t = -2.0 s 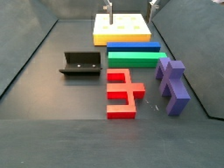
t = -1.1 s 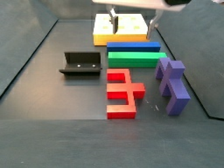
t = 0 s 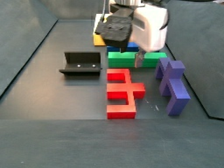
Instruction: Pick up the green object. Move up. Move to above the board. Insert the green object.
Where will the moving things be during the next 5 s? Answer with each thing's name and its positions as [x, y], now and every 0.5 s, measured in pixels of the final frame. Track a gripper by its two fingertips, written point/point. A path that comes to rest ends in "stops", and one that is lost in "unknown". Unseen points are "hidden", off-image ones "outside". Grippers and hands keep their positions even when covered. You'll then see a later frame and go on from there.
gripper: [123, 52]/[136, 65] [124, 45]/[131, 58] [136, 48]/[140, 60] [136, 53]/[141, 66] [136, 53]/[140, 67] [136, 53]/[140, 66] [137, 55]/[139, 61] [136, 56]/[138, 62] [135, 54]/[136, 60] [135, 49]/[137, 54] [141, 15]/[144, 19]

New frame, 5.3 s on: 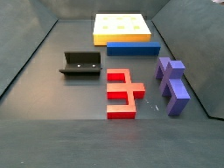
green bar: hidden hidden hidden hidden hidden hidden hidden hidden [128, 2] [128, 10] [130, 16]
gripper: outside outside outside outside outside outside outside outside outside [121, 7]/[130, 7] [124, 15]/[132, 14]

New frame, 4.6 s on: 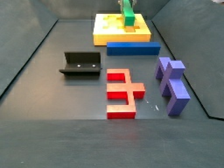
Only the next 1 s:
green bar: [128, 12] [130, 17] [130, 20]
gripper: [122, 9]/[130, 9] [125, 16]/[133, 16] [124, 17]/[132, 16]

